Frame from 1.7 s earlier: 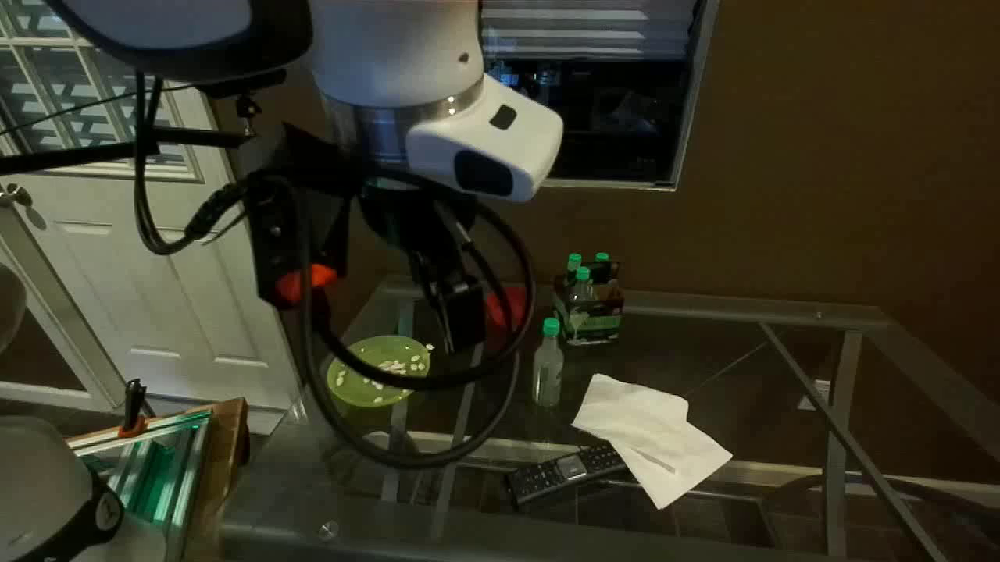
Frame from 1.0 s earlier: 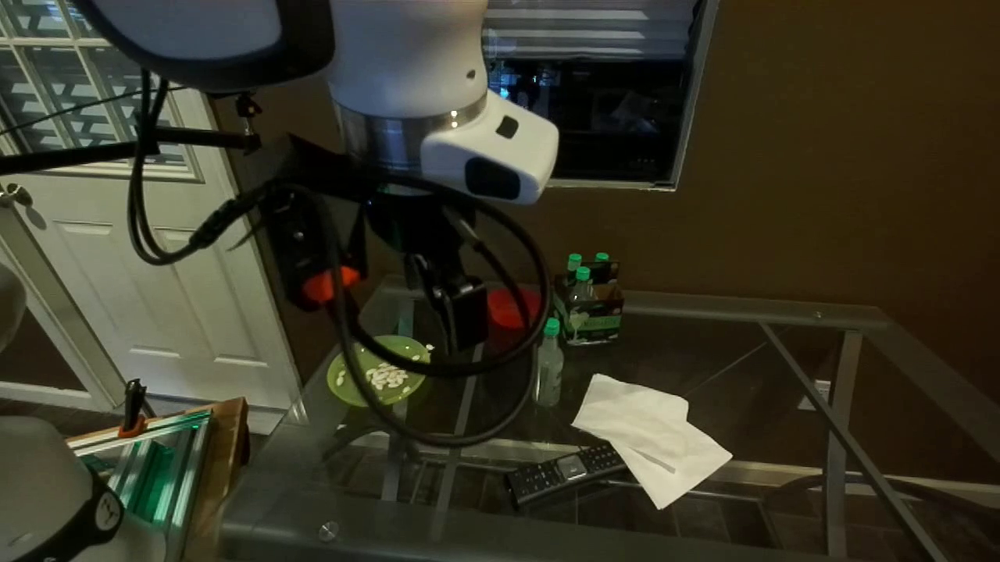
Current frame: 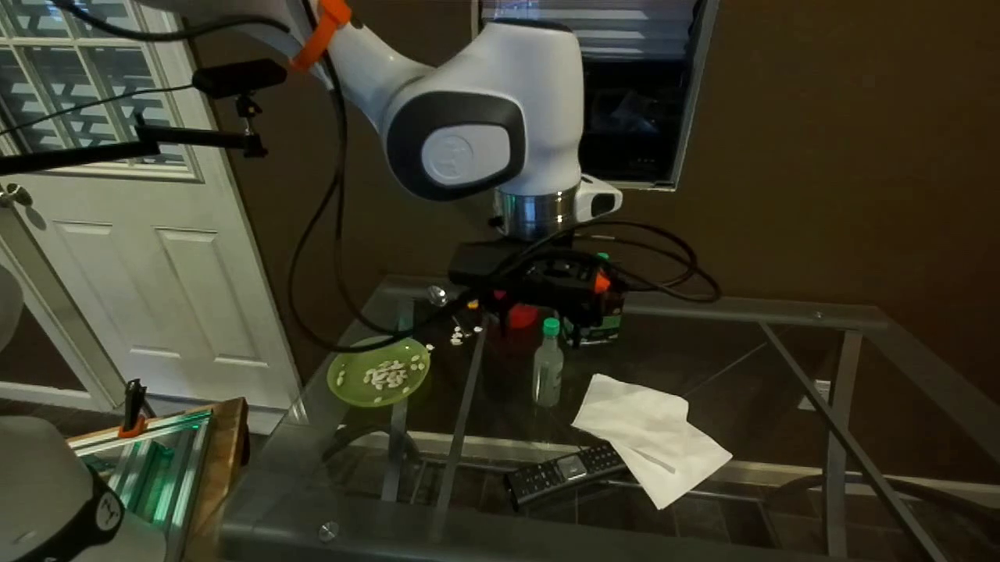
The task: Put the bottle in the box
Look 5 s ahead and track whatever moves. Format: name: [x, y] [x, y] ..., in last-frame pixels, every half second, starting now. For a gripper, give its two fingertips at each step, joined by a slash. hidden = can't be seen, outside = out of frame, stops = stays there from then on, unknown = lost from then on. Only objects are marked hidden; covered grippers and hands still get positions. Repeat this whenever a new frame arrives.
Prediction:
gripper: [574, 347]/[509, 335] [593, 341]/[530, 339] [581, 335]/[520, 332] [570, 349]/[512, 347] [571, 365]/[515, 366] [569, 359]/[517, 363] [564, 364]/[527, 367] [561, 363]/[535, 366] [563, 361]/[537, 364] [566, 360]/[535, 365] [573, 360]/[532, 366]

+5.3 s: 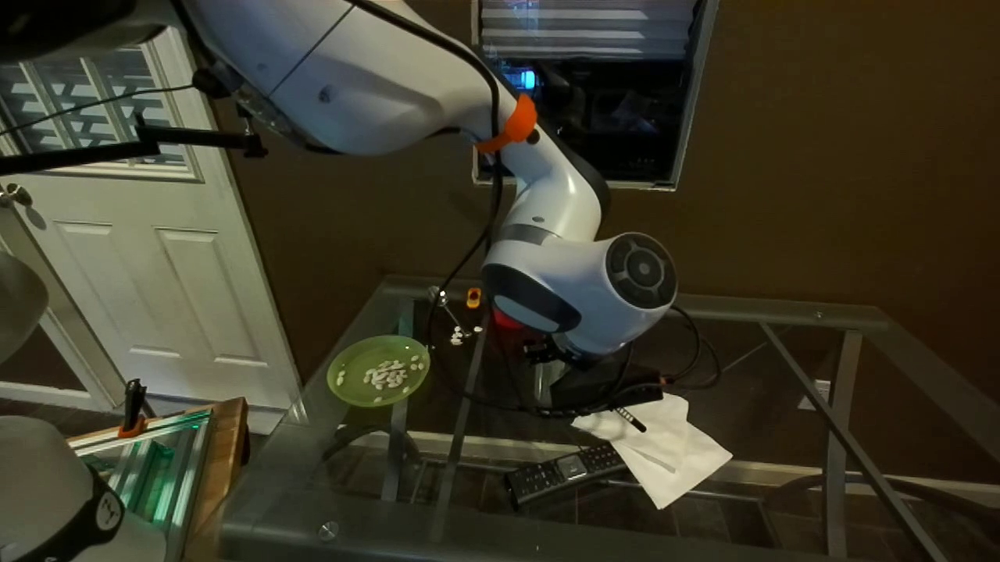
clear bottle with green cap: [548, 365] [549, 365] [551, 365] [570, 309] [588, 270] [592, 273] [611, 264] [613, 268] [607, 288] [602, 299] [598, 306]
gripper: [576, 357]/[531, 365] [576, 353]/[532, 361] [566, 358]/[539, 363] [582, 306]/[555, 311] [621, 264]/[592, 268] [619, 271]/[591, 275] [631, 256]/[604, 261] [625, 249]/[601, 255] [621, 272]/[598, 277] [611, 288]/[589, 293] [607, 293]/[583, 300]

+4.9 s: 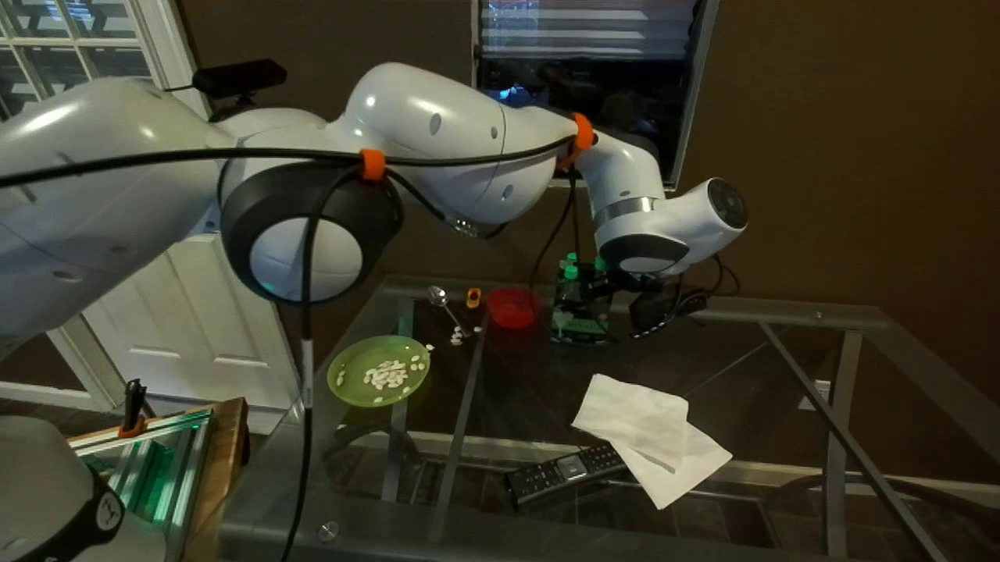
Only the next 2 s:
gripper: [606, 296]/[585, 302] [618, 280]/[583, 292] [647, 262]/[608, 275] [679, 247]/[627, 257] [639, 240]/[586, 242]

